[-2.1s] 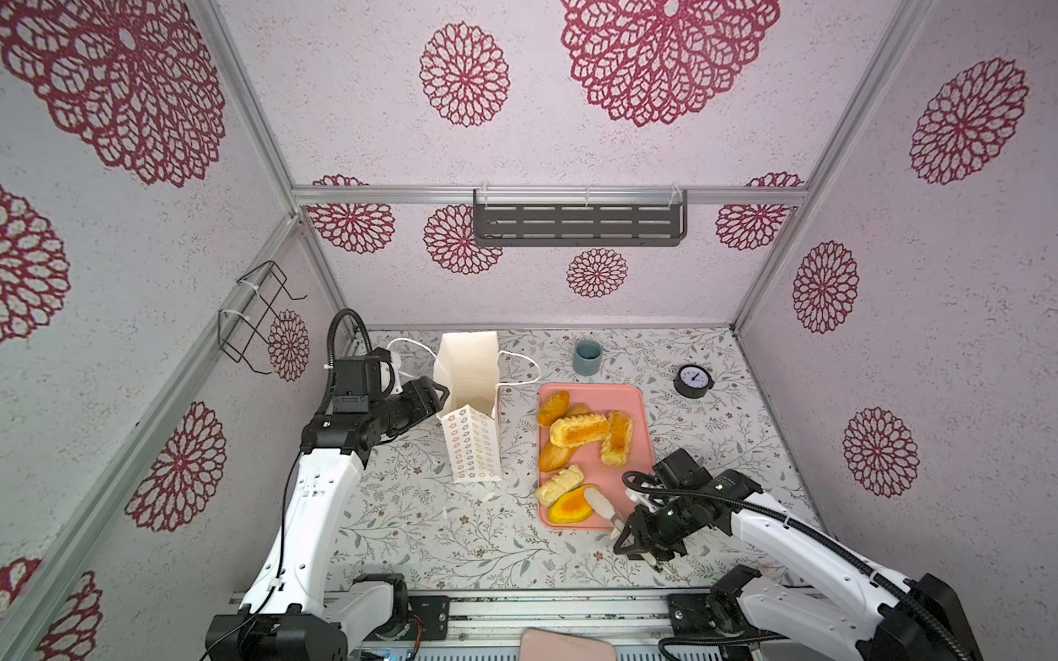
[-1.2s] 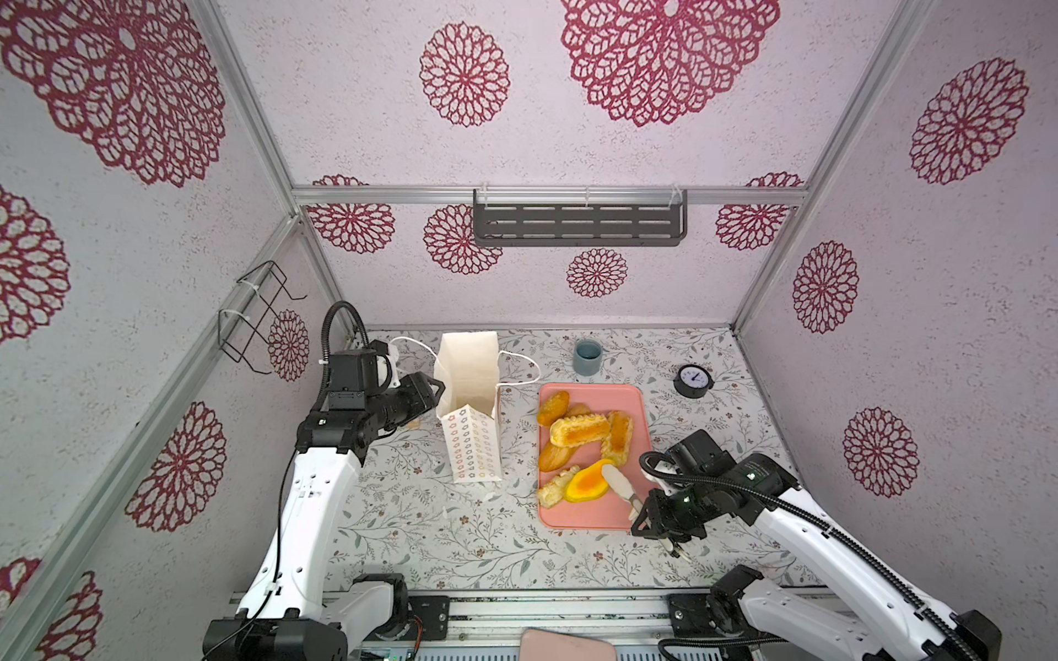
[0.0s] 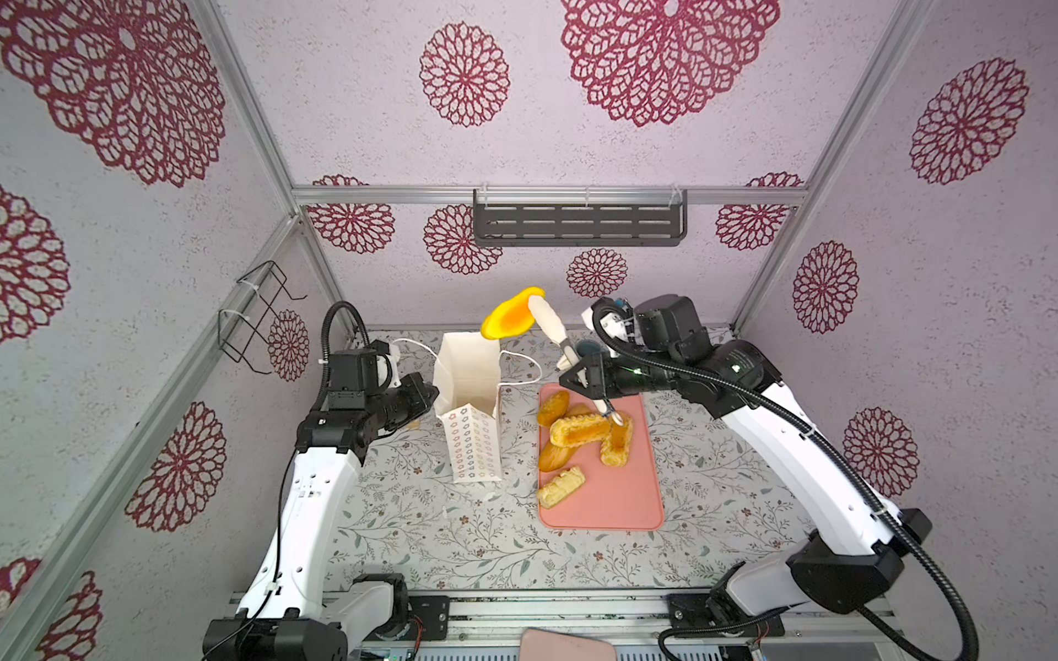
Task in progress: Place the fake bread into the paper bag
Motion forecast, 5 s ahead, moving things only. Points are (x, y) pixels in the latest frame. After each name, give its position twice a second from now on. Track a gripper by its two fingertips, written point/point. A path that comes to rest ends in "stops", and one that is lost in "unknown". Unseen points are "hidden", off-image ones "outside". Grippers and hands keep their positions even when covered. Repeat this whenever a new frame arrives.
oval orange-topped bread: (512, 312) (479, 339) (481, 345) (480, 356) (476, 387) (474, 402) stops
white-tipped tongs: (574, 359) (534, 369) (534, 370) (533, 369) (536, 364) (563, 370) (602, 414) (622, 474) (612, 498) (603, 505) (595, 507)
robot's right gripper: (559, 380)/(568, 380) (531, 389)/(541, 386) (533, 394)/(543, 390) (530, 396)/(544, 390) (526, 385)/(542, 379) (555, 388)/(572, 382) (602, 441)/(619, 437) (611, 498)/(628, 498) (604, 525)/(621, 527) (596, 527)/(614, 531) (588, 532)/(608, 536)

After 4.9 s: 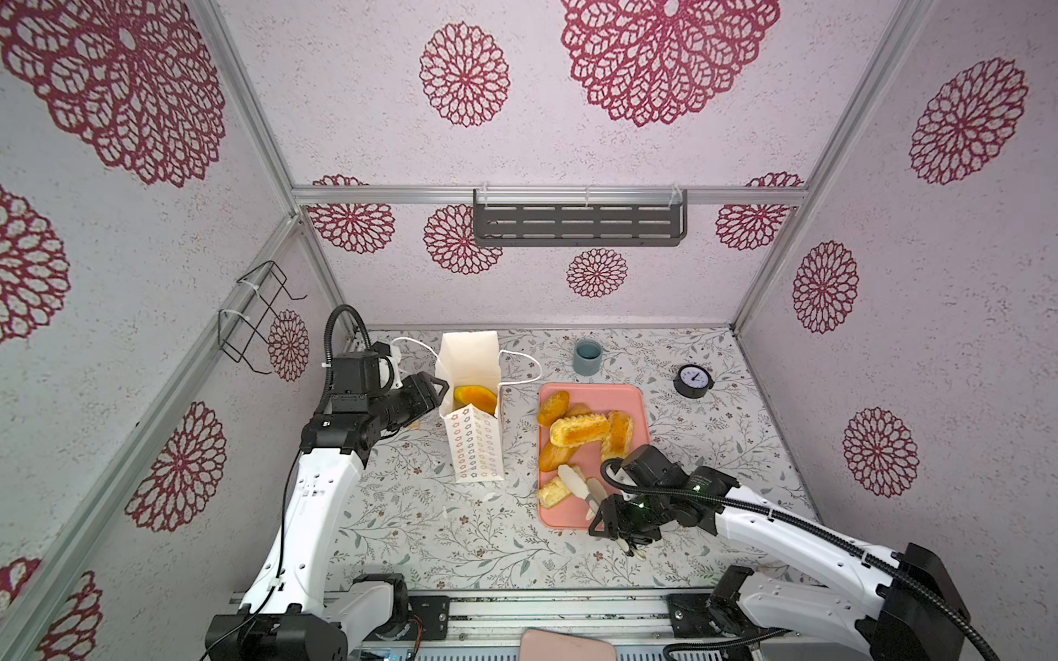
pale yellow bread roll: (560, 486) (560, 486) (569, 483) (576, 440) (558, 364) (511, 326) (488, 334) (484, 347) (482, 378) (481, 395) (481, 395)
white-tipped tongs: (595, 507) (595, 507) (608, 506) (622, 475) (605, 404) (559, 363) (533, 363) (533, 366) (553, 369) (602, 406) (646, 453)
robot's right gripper: (590, 532)/(609, 537) (587, 533)/(604, 537) (601, 531)/(613, 534) (611, 498)/(622, 499) (596, 422)/(608, 421) (548, 379)/(558, 377) (530, 387)/(542, 383) (523, 390)/(539, 385) (526, 385)/(542, 380) (616, 416)/(633, 415) (638, 482)/(656, 485)

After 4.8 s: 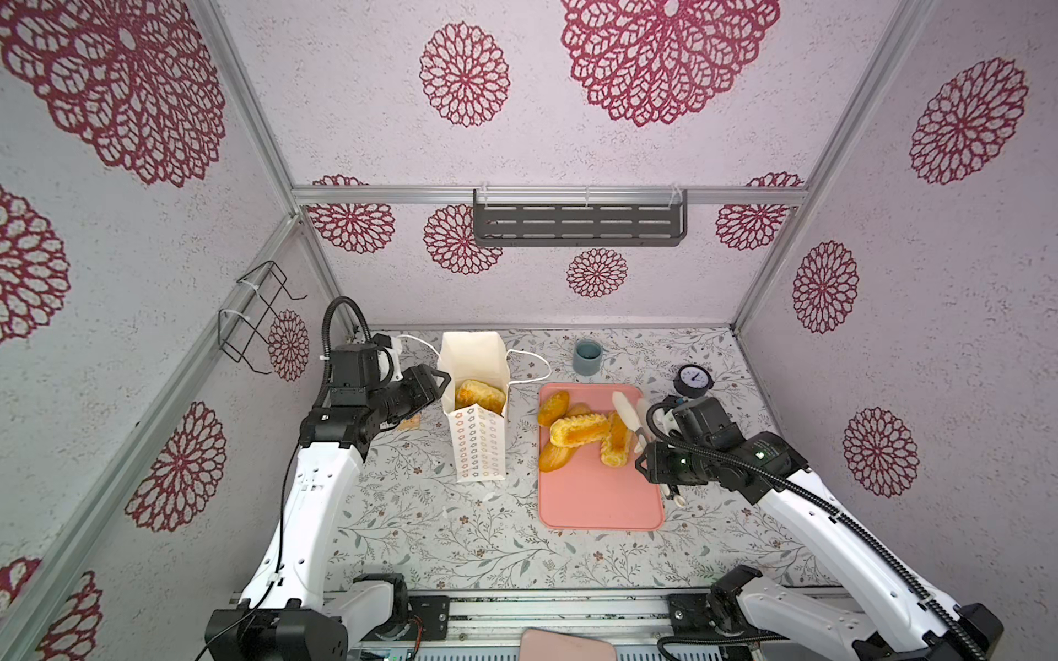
braided golden pastry: (617, 438) (617, 438) (617, 438) (617, 438) (616, 438) (615, 438) (623, 436) (634, 422) (627, 368) (559, 321) (507, 333)
ridged striped bread: (579, 430) (579, 430) (579, 430) (579, 430) (579, 430) (579, 430) (582, 433) (592, 448) (603, 471) stops
white-tipped tongs: (646, 446) (646, 461) (643, 473) (638, 479) (633, 476) (633, 473) (643, 474) (653, 467) (649, 424) (596, 384) (549, 390)
robot's left gripper: (432, 389)/(449, 377) (433, 391)/(453, 375) (430, 411)/(452, 399) (436, 419)/(457, 406) (439, 413)/(459, 401) (438, 412)/(458, 400) (439, 411)/(457, 400) (440, 410)/(454, 401) (437, 403)/(455, 392) (440, 396)/(451, 389) (443, 394)/(449, 391)
robot's right gripper: (637, 466)/(656, 467) (636, 481)/(653, 485) (637, 497)/(655, 502) (632, 501)/(651, 508) (625, 498)/(642, 505) (622, 490)/(635, 497) (632, 493)/(642, 499) (643, 484)/(653, 489) (639, 437)/(648, 442) (570, 400)/(578, 401) (511, 405)/(522, 404)

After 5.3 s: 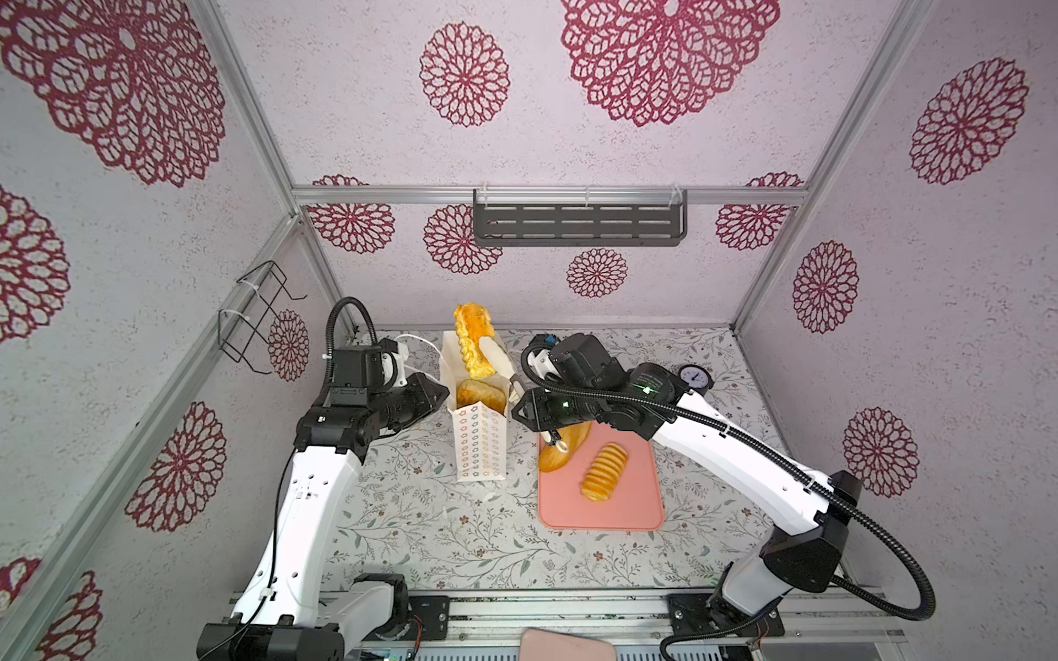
braided golden pastry: (476, 340) (478, 355) (479, 392) stops
ridged striped bread: (603, 471) (603, 471) (603, 471) (603, 471) (603, 471) (603, 471) (603, 471) (603, 471) (603, 471) (599, 469) (600, 449)
white-tipped tongs: (521, 393) (522, 400) (520, 400) (559, 388) (621, 420) (646, 471) (636, 502) (627, 502) (622, 501) (623, 499) (628, 484)
robot's right gripper: (514, 414)/(525, 412) (515, 422)/(527, 419) (511, 423)/(528, 418) (532, 407)/(550, 403) (621, 433)/(639, 435) (640, 503)/(658, 508) (628, 527)/(646, 534) (620, 526)/(640, 534) (613, 525)/(631, 531) (615, 520)/(628, 524) (619, 505)/(629, 508)

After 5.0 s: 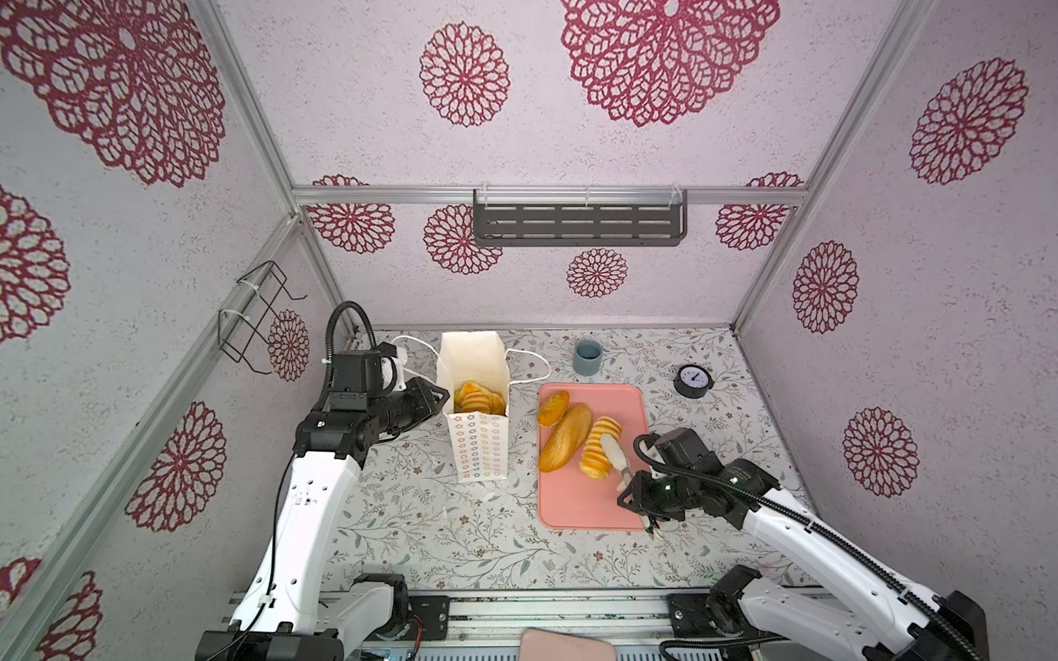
ridged striped bread: (600, 448) (595, 378) (530, 333) (495, 343) (484, 357) (482, 373) (479, 397) stops
white-tipped tongs: (628, 483) (627, 426) (570, 381) (537, 385) (525, 391) (524, 392) (543, 386) (613, 375) (625, 440) (612, 459) (598, 466)
robot's right gripper: (619, 500)/(629, 504) (612, 439)/(622, 442) (557, 393)/(567, 394) (526, 407)/(536, 406) (517, 415)/(531, 413) (515, 415)/(532, 412) (525, 403)/(541, 400) (601, 396)/(617, 396) (612, 458)/(627, 461) (597, 477)/(612, 481) (585, 485)/(602, 490)

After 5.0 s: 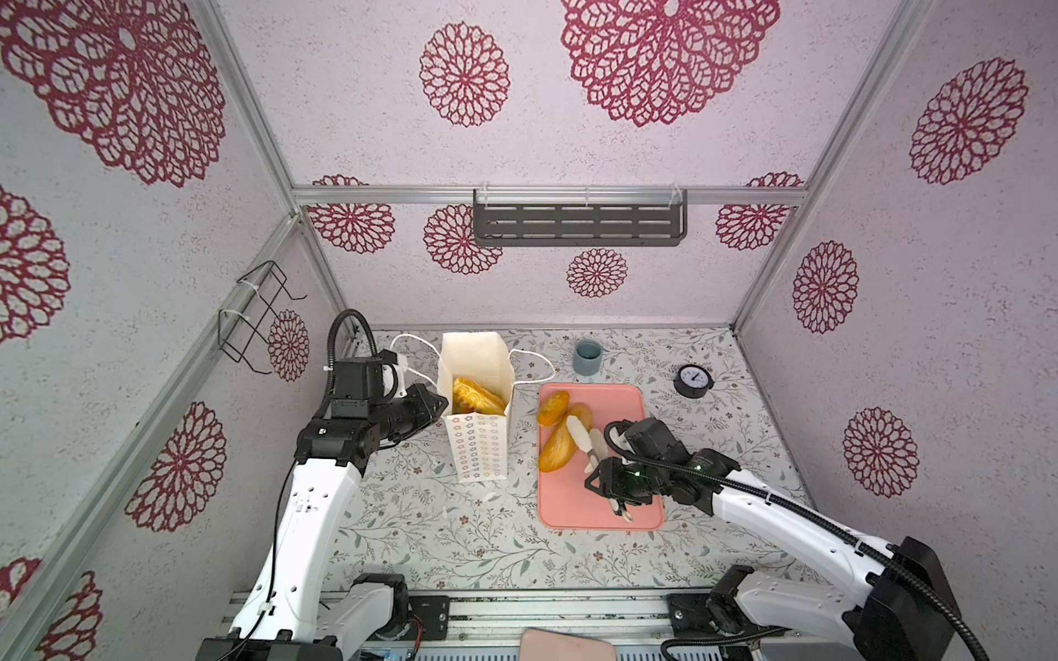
long smooth baguette: (565, 438) (565, 438) (565, 438) (567, 433) (584, 427) (583, 399) (556, 336) (515, 314) (509, 294) (488, 342) (492, 374)
white-tipped tongs: (598, 466) (589, 469) (582, 467) (583, 468) (607, 468) (613, 447) (596, 391) (562, 371) (560, 357) (535, 388) (535, 389)
robot's right gripper: (585, 485)/(602, 490) (579, 489)/(598, 494) (574, 489)/(594, 495) (570, 487)/(586, 492) (596, 484)/(607, 489) (609, 473)/(619, 477) (585, 405)/(594, 406) (545, 389)/(555, 388) (546, 377)/(556, 376) (523, 407)/(534, 406) (520, 414)/(538, 410)

